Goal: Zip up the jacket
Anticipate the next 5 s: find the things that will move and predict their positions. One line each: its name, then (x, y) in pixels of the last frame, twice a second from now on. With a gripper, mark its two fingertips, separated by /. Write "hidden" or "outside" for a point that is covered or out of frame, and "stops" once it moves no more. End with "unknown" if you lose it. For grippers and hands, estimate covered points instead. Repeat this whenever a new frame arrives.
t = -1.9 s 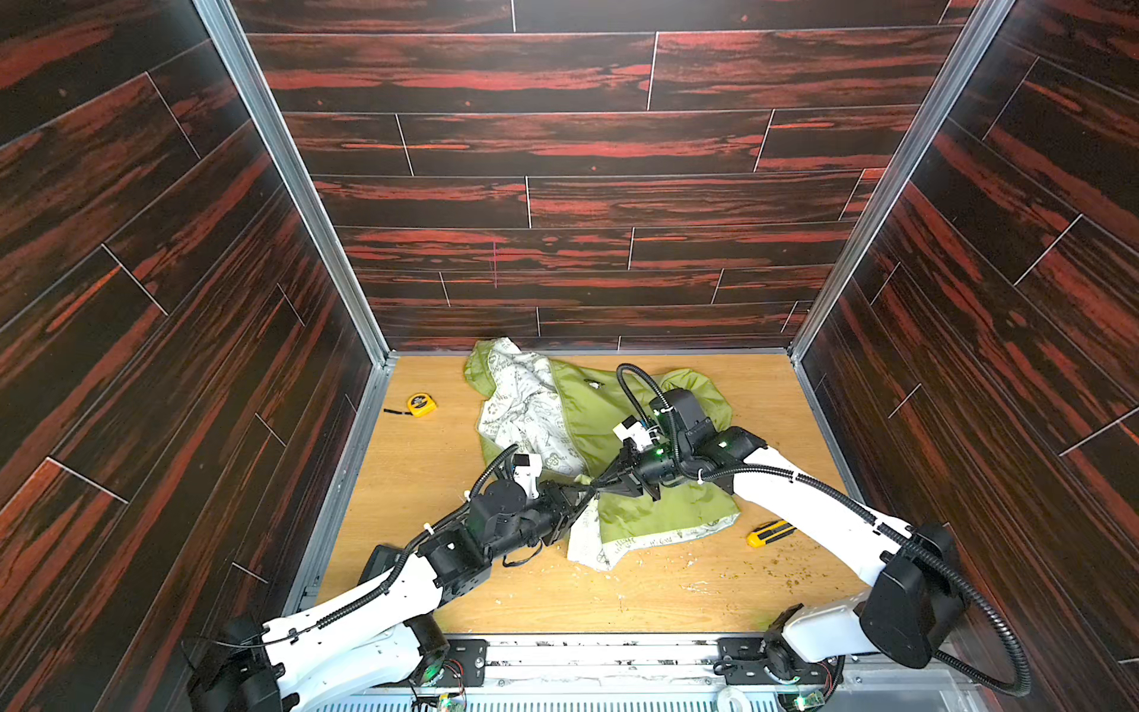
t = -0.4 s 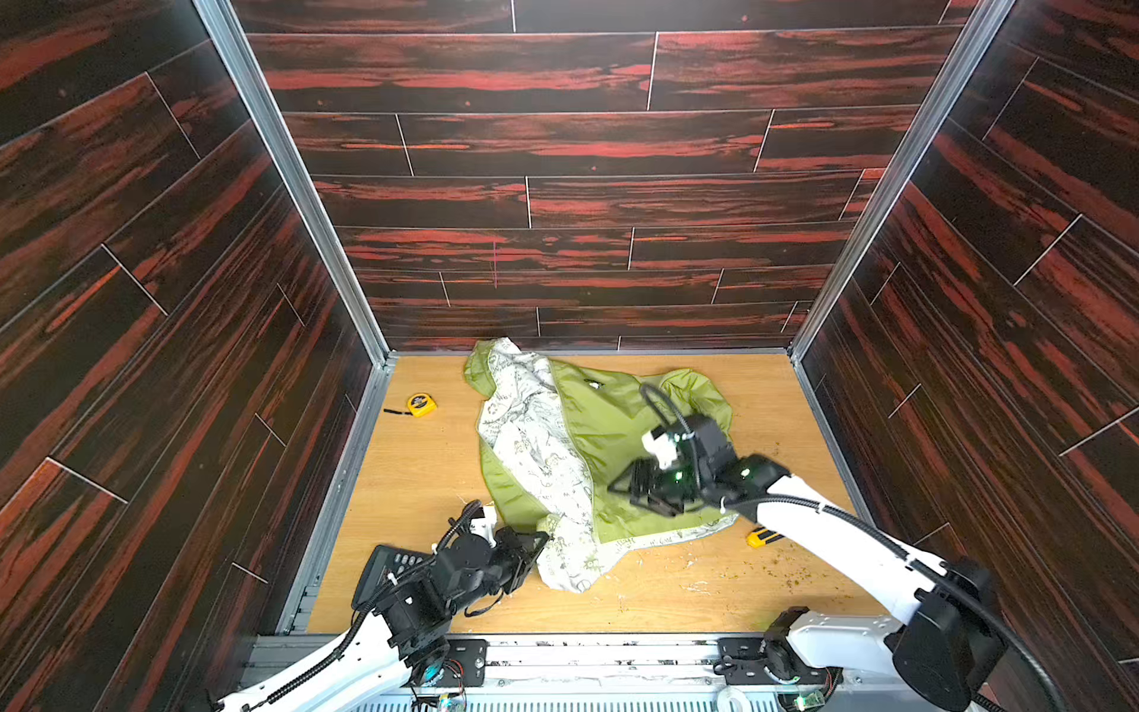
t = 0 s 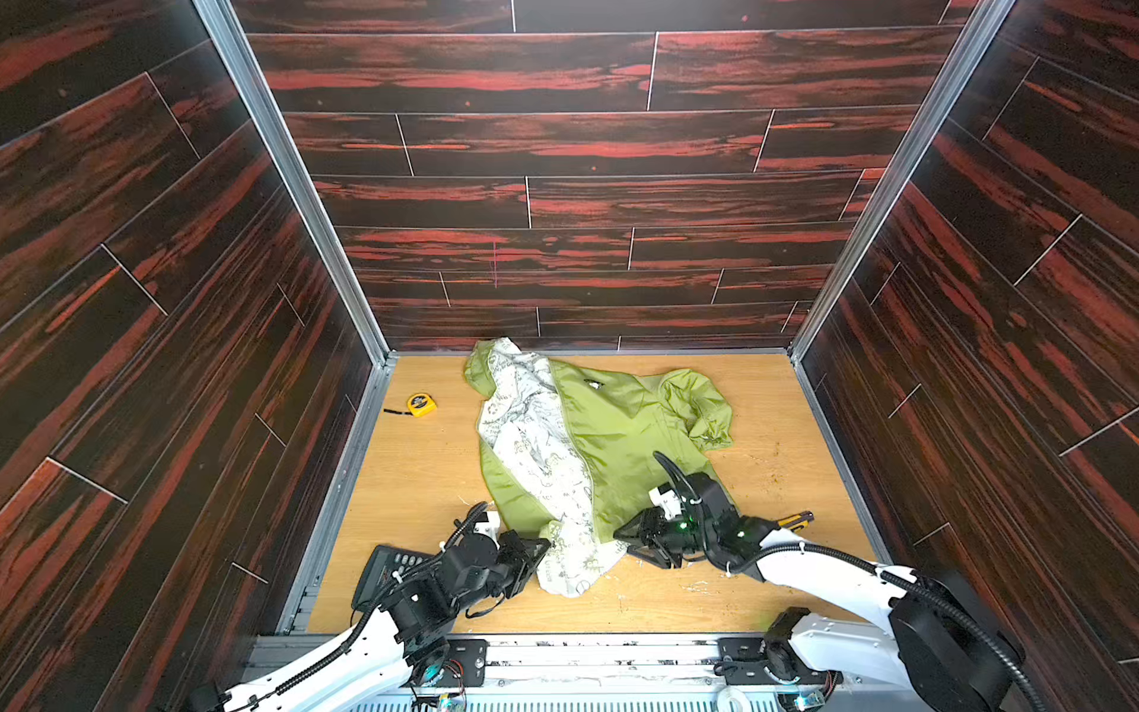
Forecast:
robot's left gripper: (548, 546)/(549, 545) (551, 544)/(552, 543) (551, 542)/(552, 541) (551, 541)/(551, 540) (551, 540)/(551, 539) (551, 541)/(552, 540) (552, 541)/(552, 540) (552, 541)/(552, 539) (540, 524)/(540, 523) (547, 488)/(548, 488) (555, 455)/(556, 454)
robot's right gripper: (614, 537)/(626, 551) (601, 535)/(612, 552) (601, 533)/(607, 546) (596, 534)/(600, 542) (598, 533)/(601, 538) (600, 531)/(604, 539) (601, 532)/(603, 536) (600, 532)/(600, 533) (605, 492)/(605, 493) (648, 470)/(648, 470) (637, 436)/(637, 436)

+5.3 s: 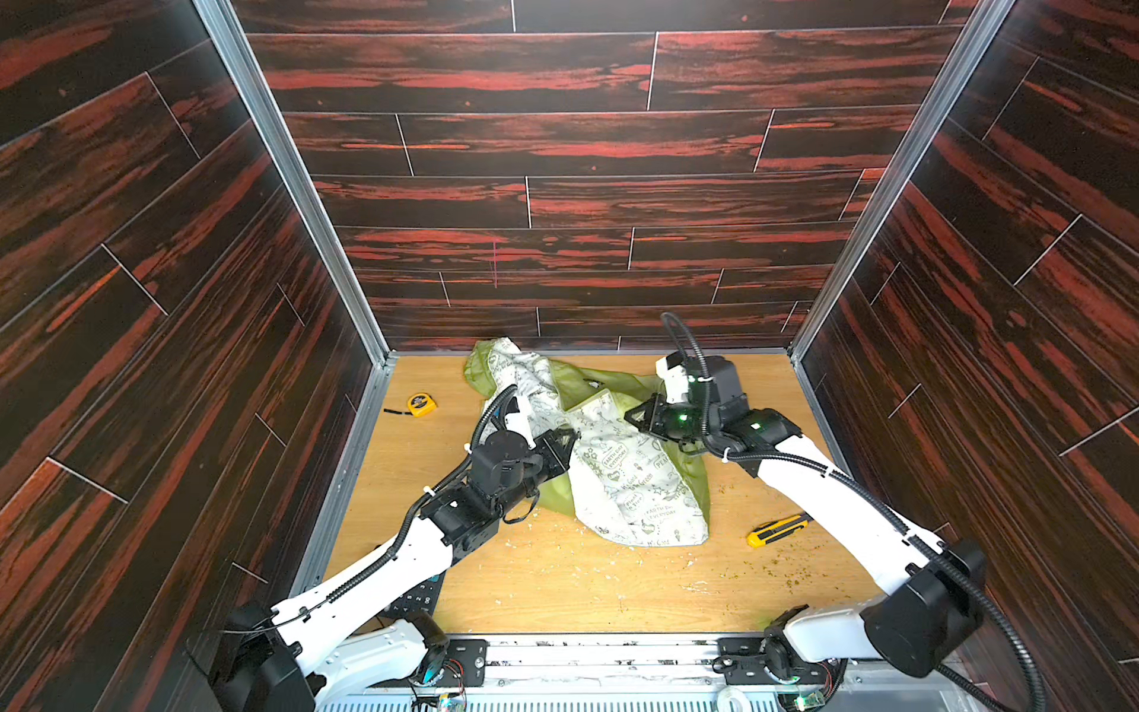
robot's left gripper: (573, 434)/(574, 433) (583, 409)/(584, 408) (596, 400)/(597, 400) (596, 388)/(596, 387) (596, 386)/(596, 386) (594, 384)/(594, 384) (593, 383)/(593, 383) (601, 375)/(601, 375) (601, 370)/(601, 370) (597, 365)/(597, 364) (596, 361)/(596, 361)
robot's right gripper: (626, 417)/(626, 417) (617, 391)/(617, 391) (612, 388)/(612, 388) (615, 375)/(615, 375) (610, 373)/(610, 373) (607, 373)/(607, 373) (604, 371)/(604, 371) (600, 367)/(600, 367) (613, 341)/(613, 341) (614, 337)/(614, 337) (606, 345)/(606, 345)

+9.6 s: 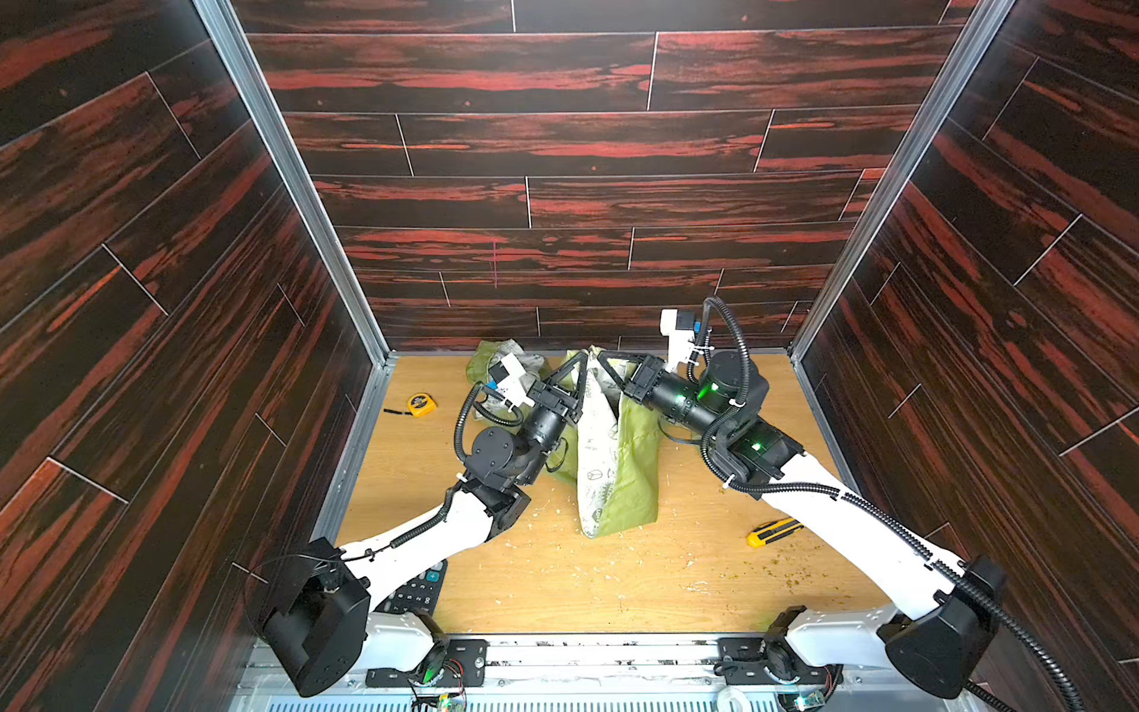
robot's left gripper: (583, 354)/(583, 354) (590, 362)/(589, 361) (590, 367)/(590, 367) (589, 375)/(589, 374) (572, 374)/(573, 373) (558, 391)/(558, 390) (550, 435)/(550, 434) (547, 442)/(547, 441) (551, 443)/(551, 442) (546, 447)/(546, 446) (540, 453)/(540, 452)
robot's right gripper: (598, 357)/(598, 357) (604, 368)/(604, 368) (604, 375)/(604, 375) (603, 383)/(603, 383) (599, 416)/(605, 421) (605, 409)/(629, 414) (584, 446)/(612, 447) (647, 519)/(665, 532) (627, 513)/(637, 526) (596, 485)/(606, 501) (608, 470)/(629, 480)

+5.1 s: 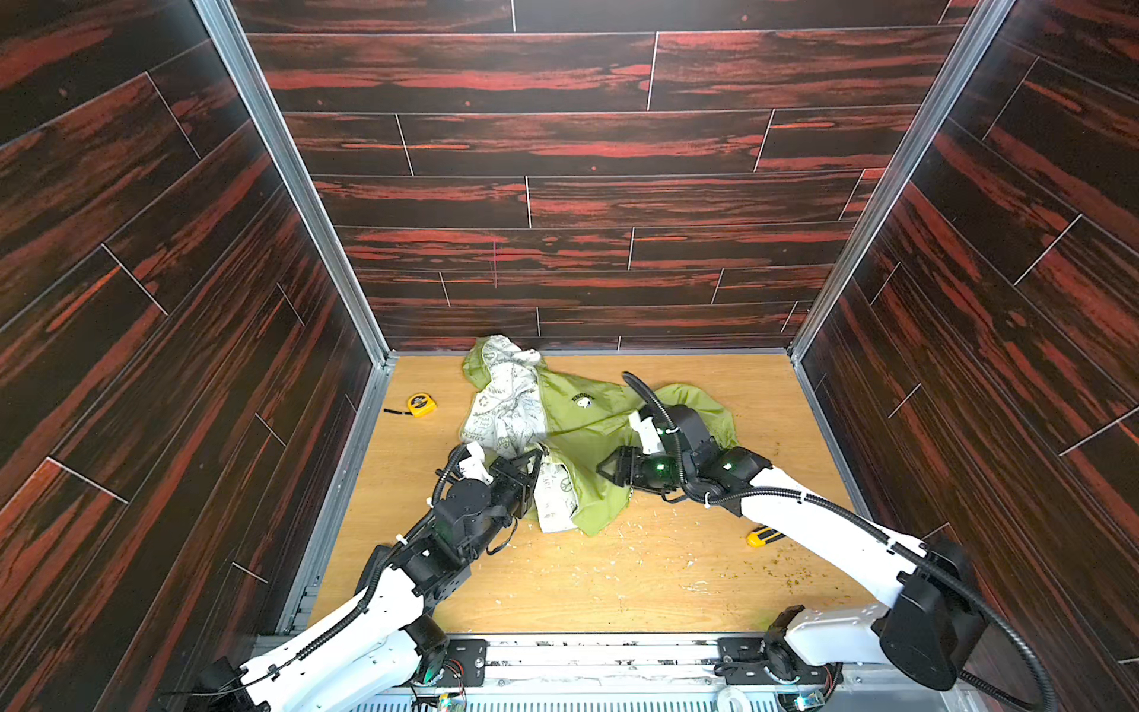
robot's left gripper: (540, 453)/(540, 452) (546, 451)/(546, 450) (550, 450)/(550, 449) (549, 465)/(552, 446) (539, 481)/(542, 453) (548, 467)/(548, 441) stops
robot's right gripper: (597, 470)/(620, 476) (565, 479)/(590, 466) (565, 474)/(581, 465) (570, 471)/(570, 471) (565, 480)/(565, 480) (564, 478)/(564, 478) (563, 477)/(563, 477) (561, 479)/(561, 479) stops

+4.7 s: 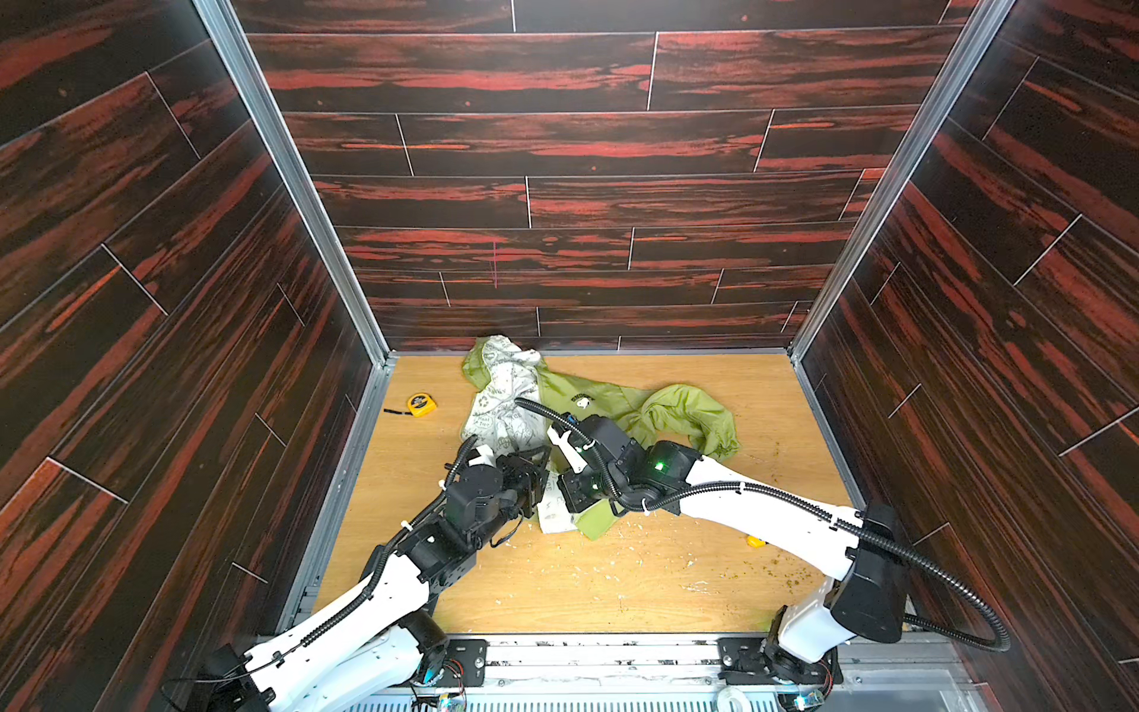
robot's left gripper: (550, 462)/(550, 449) (546, 460)/(546, 454) (543, 460)/(544, 456) (574, 452)/(575, 449) (587, 451)/(587, 448) stops
robot's right gripper: (559, 486)/(559, 486) (558, 488)/(558, 488) (560, 485)/(573, 478) (585, 442)/(596, 442) (588, 438)/(595, 441) (592, 435)/(598, 439) (590, 440)/(595, 444) (589, 438)/(594, 441) stops

